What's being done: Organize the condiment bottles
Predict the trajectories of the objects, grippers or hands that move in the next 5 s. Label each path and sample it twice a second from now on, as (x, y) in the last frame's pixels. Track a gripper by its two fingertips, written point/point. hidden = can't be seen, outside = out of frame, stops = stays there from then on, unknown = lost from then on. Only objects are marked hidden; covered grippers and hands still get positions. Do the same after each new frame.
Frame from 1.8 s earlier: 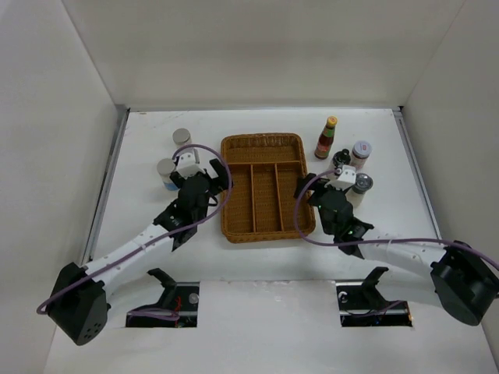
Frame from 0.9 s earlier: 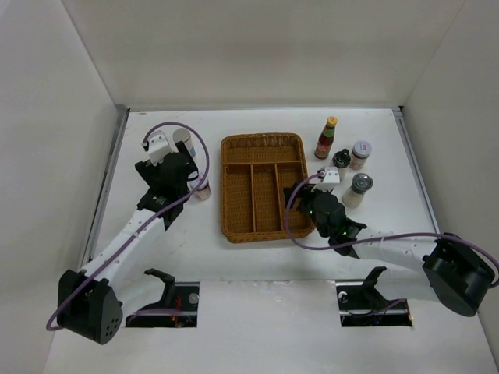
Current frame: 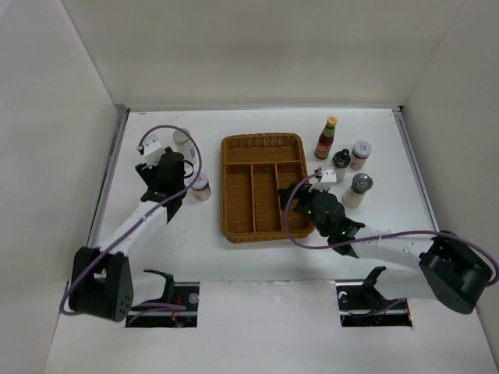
grinder with dark flat lid: (357, 190) (357, 190) (357, 190) (357, 190) (357, 190) (357, 190) (356, 190) (336, 180) (291, 152) (266, 141) (265, 146)
robot's left gripper: (153, 173)/(168, 164) (193, 125)/(211, 118) (226, 132)/(242, 129) (224, 136)/(249, 132) (207, 138)/(233, 131) (209, 181)/(231, 178) (211, 184)/(233, 182) (209, 183)/(231, 180) (193, 183)/(215, 177) (188, 186)/(210, 178) (183, 185)/(208, 175)
robot's right gripper: (279, 189)/(301, 188) (282, 184)/(303, 185) (287, 181)/(309, 182) (289, 181)/(310, 183) (306, 174)/(311, 174) (350, 162)/(377, 174) (347, 176)/(373, 185) (342, 172)/(362, 177) (278, 122)/(297, 123) (255, 137)/(273, 135) (267, 133)/(293, 134)

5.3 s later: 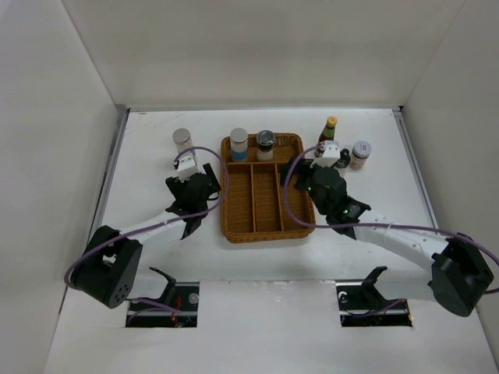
tall white silver-lid shaker: (185, 147) (185, 147) (185, 147) (185, 147) (185, 147) hidden hidden hidden (237, 197) stops
robot's left gripper: (184, 185)/(209, 176) (189, 177)/(206, 173) (227, 154)/(245, 152) (230, 166)/(250, 166) (183, 142)/(209, 132) (172, 141)/(194, 132) (177, 148)/(194, 143) (216, 162)/(235, 163) (230, 188)/(247, 191) (208, 172)/(238, 172) (196, 179)/(223, 174)
robot's right gripper: (281, 165)/(306, 165) (286, 184)/(309, 184) (292, 182)/(315, 183) (294, 180)/(316, 182) (293, 181)/(316, 183) (290, 185)/(313, 186) (290, 185)/(312, 186) (293, 180)/(316, 182) (304, 174)/(327, 179) (341, 143)/(367, 154) (332, 159)/(357, 166)

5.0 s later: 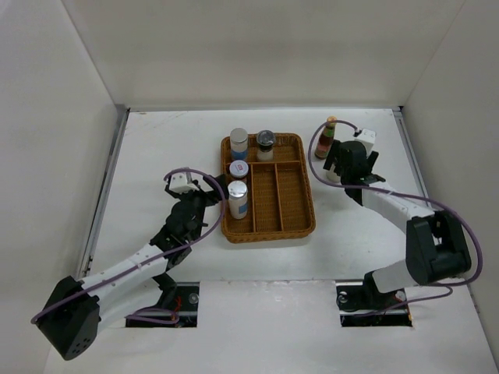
white bottle with black cap: (338, 165) (331, 166) (276, 172) (270, 175) (265, 178) stops
small white-lid jar: hidden hidden (359, 155) (359, 155) (359, 155) (359, 155) (359, 155) (318, 180) (286, 199) hidden (267, 210)
robot's left gripper: (196, 179)/(223, 174) (196, 180)/(222, 173) (195, 182)/(220, 174) (195, 183)/(220, 175) (195, 182)/(220, 174) (198, 184)/(222, 177) (199, 185)/(223, 177) (199, 184)/(223, 177) (198, 184)/(222, 177) (188, 187)/(211, 176) (180, 188)/(201, 176)
robot's right gripper: (333, 159)/(358, 166) (336, 157)/(353, 162) (272, 163)/(291, 161) (256, 167)/(274, 165) (283, 146)/(309, 147) (357, 151)/(379, 163) (355, 149)/(369, 157) (311, 160)/(330, 164) (269, 202)/(287, 197) (255, 212)/(272, 205) (267, 182)/(293, 176)

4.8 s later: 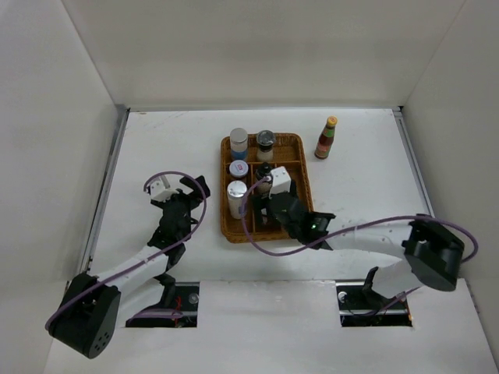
yellow-cap sauce bottle: (326, 138) (326, 138) (326, 138) (326, 138) (314, 149) (299, 163) (292, 170) stops
robot's right gripper: (254, 204)/(278, 194) (320, 122)/(348, 127) (320, 120)/(345, 123) (324, 119)/(334, 120) (321, 117)/(332, 117) (292, 138)/(302, 137) (281, 152)/(299, 150) (296, 140)/(323, 141) (340, 168)/(357, 183) (340, 170)/(355, 187) (338, 171)/(353, 187)

